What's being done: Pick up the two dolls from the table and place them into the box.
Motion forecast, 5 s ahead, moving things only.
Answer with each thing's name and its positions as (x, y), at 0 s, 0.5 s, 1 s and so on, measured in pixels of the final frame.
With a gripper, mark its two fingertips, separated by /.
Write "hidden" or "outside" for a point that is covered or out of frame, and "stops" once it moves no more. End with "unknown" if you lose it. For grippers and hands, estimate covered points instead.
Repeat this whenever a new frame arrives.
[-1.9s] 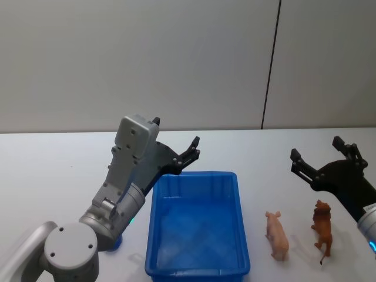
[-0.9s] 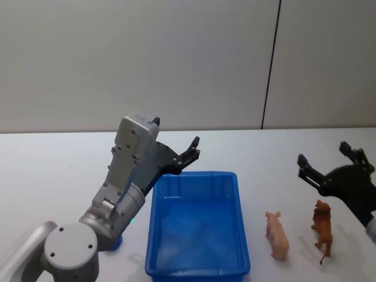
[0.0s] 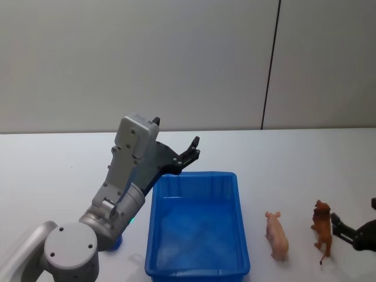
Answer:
brown toy lion: (322, 228) (322, 228) (322, 228) (322, 228) (317, 227) (318, 214) (317, 196) (304, 170) (253, 193) (201, 215) (184, 230)
robot's right gripper: (333, 217)/(371, 203) (323, 229)/(360, 215) (314, 237)/(350, 225) (303, 239)/(336, 228) (307, 237)/(324, 231) (311, 232)/(322, 228) (315, 204)/(326, 201) (297, 181)/(308, 176) (258, 180)/(268, 174) (201, 196)/(212, 189) (166, 210)/(191, 193)

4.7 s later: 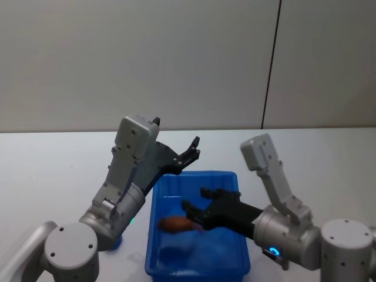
brown toy lion: (181, 224) (186, 234) (190, 243) stops
pink toy pig: hidden hidden (277, 236) (277, 236) (277, 236) (277, 236) (277, 236) (277, 236) (275, 234) (268, 232) (266, 225)
robot's right gripper: (182, 203)/(199, 192) (169, 209)/(197, 190) (222, 192)/(251, 175) (288, 202)/(318, 186) (303, 228)/(332, 211) (293, 236)/(322, 220) (273, 241)/(302, 225) (261, 246)/(289, 230) (252, 244)/(281, 227) (254, 240)/(272, 229) (258, 237)/(269, 231)

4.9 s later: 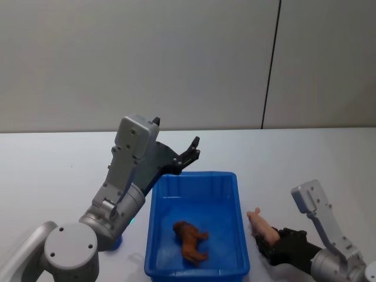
pink toy pig: (263, 229) (278, 210) (271, 194) (249, 179) (228, 165) (209, 189) (190, 214) stops
robot's left gripper: (158, 117)/(196, 136) (158, 117)/(196, 136) (158, 117)/(196, 136) (158, 117)/(196, 136) (158, 117)/(196, 136) (158, 117)/(196, 136) (158, 117)/(196, 136) (158, 117)/(196, 136) (158, 117)/(196, 136) (160, 122)/(196, 143) (137, 149)/(173, 168)
robot's right gripper: (258, 238)/(269, 231) (271, 224)/(282, 217) (277, 190)/(289, 183) (258, 172)/(269, 164) (223, 178)/(232, 169) (197, 196)/(206, 188) (183, 208)/(201, 193) (191, 198)/(214, 180) (232, 170)/(257, 153) (285, 148)/(314, 136) (313, 138)/(345, 128)

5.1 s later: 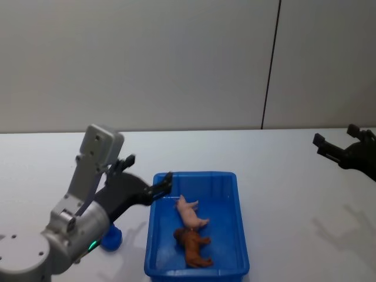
blue toy duck: (110, 237) (110, 237) (110, 237) (110, 237) (110, 237) (113, 236) (115, 235) (114, 235) (107, 217) (106, 185) (125, 170)
robot's left gripper: (132, 155)/(168, 173) (104, 192)/(141, 203) (96, 201)/(132, 209) (92, 218)/(127, 225) (95, 227)/(130, 232) (97, 231)/(131, 237) (101, 233)/(127, 238) (102, 234)/(125, 239) (95, 217)/(116, 221) (91, 179)/(109, 183) (115, 162)/(129, 168)
robot's right gripper: (317, 137)/(349, 127) (324, 135)/(357, 125) (326, 134)/(359, 125) stops

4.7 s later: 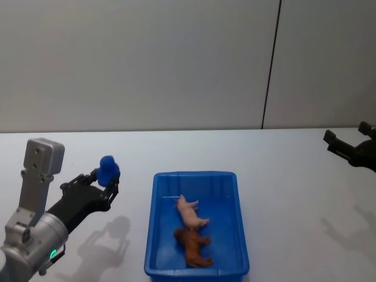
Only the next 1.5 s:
blue toy duck: (108, 172) (137, 169) (168, 172) (207, 210)
robot's left gripper: (98, 169)/(115, 174) (129, 163)/(141, 168) (163, 170)/(171, 175) (193, 172)/(207, 188)

